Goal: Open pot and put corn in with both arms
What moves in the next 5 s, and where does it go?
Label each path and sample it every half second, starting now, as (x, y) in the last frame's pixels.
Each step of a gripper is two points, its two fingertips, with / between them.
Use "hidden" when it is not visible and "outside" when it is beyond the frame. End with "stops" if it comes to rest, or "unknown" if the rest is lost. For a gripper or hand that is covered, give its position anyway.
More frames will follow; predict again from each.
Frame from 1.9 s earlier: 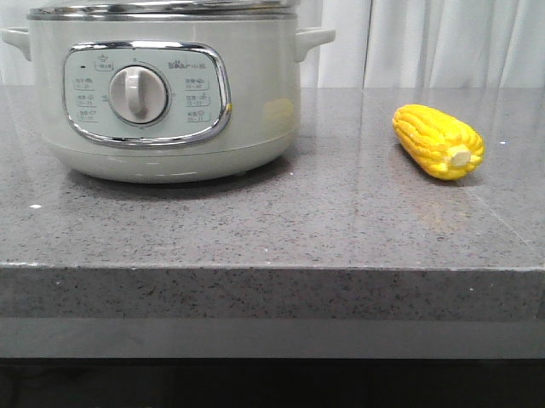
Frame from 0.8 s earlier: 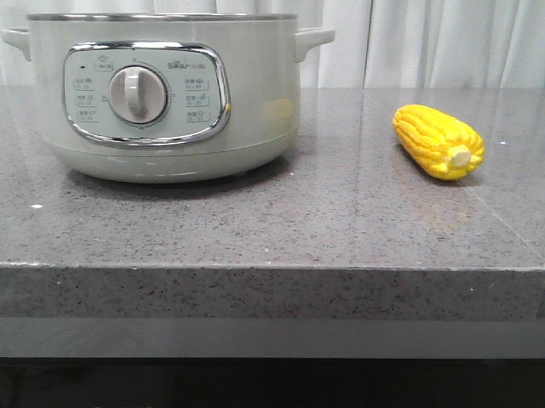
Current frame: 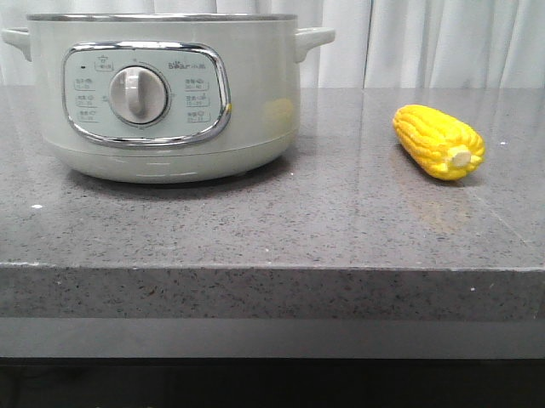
yellow corn cob: (437, 142) (437, 142) (438, 142) (439, 142) (438, 130) hidden (197, 8) hidden hidden hidden hidden
robot's right gripper: outside outside (501, 40)/outside (423, 111)/(477, 123) (430, 131)/(467, 139) (416, 24)/(450, 33) outside (198, 36)/(236, 44) (191, 12)/(241, 24) outside outside

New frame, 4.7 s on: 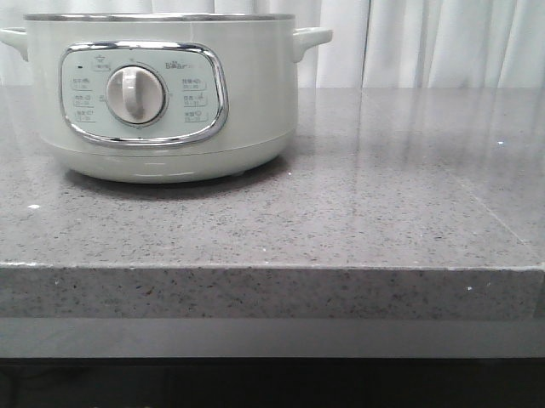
glass pot lid with metal rim: hidden hidden hidden hidden hidden hidden hidden (173, 1) (168, 4) (164, 7) (162, 8)

